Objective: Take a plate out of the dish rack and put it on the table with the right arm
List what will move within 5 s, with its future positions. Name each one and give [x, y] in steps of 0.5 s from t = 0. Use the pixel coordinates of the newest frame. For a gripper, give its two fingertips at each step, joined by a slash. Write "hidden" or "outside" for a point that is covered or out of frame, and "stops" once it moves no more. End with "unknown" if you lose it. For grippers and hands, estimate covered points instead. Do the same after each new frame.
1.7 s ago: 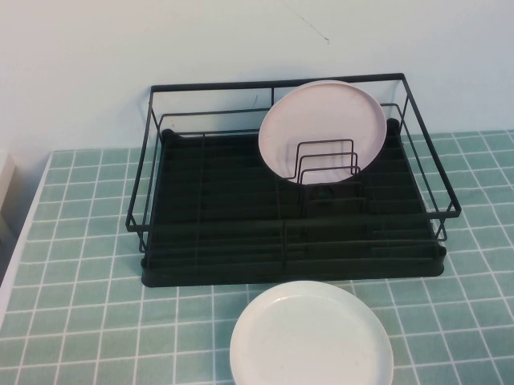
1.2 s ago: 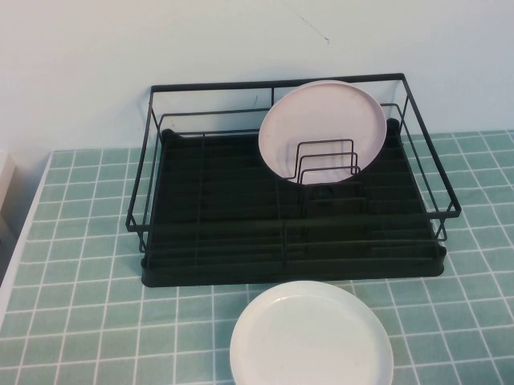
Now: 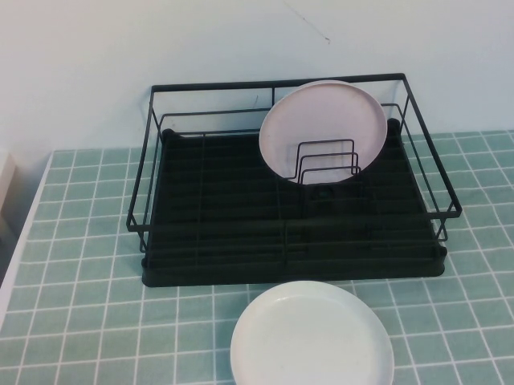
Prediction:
pink plate: [323, 132] [323, 132] [323, 132] [323, 132] [321, 131] [320, 76] [344, 151] [346, 238] [326, 306] [323, 315] [320, 324]
robot's right gripper: outside [445, 94]/[445, 94] [386, 92]/[391, 62] [357, 91]/[366, 63] [339, 98]/[346, 81] [346, 41]/[348, 34] outside [410, 244]/[414, 242] [388, 289]/[392, 289] [378, 309]/[382, 309] [368, 296]/[380, 294]

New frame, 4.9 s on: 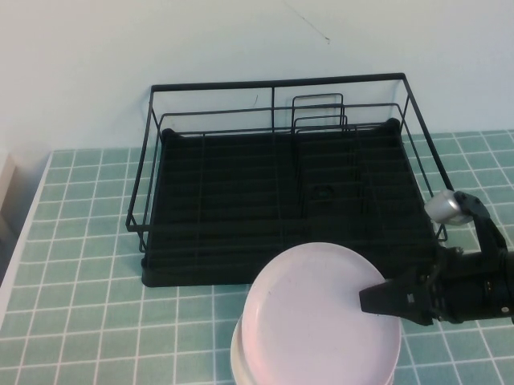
pink plate: [321, 322] [313, 328] [309, 328] [310, 336] [312, 347] stops
robot's right gripper: [371, 297]/[379, 296] [362, 302]/[373, 298] [362, 314]/[372, 307] [373, 296]/[378, 280] [386, 253]/[386, 251] [506, 196]/[507, 194] outside outside outside outside outside

